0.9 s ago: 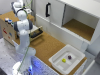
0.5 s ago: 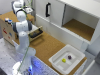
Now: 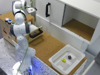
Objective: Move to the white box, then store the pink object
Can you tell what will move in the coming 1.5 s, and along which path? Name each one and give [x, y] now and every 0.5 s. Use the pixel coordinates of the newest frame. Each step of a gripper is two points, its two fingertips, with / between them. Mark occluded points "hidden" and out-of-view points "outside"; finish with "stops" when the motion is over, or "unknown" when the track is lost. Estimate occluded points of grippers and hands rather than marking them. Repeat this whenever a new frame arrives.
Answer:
pink block: [26, 19] [33, 23] [44, 29] [55, 38]
gripper: [26, 17]/[24, 18] [34, 21]/[32, 21] [46, 27]/[43, 27] [57, 35]/[54, 34]

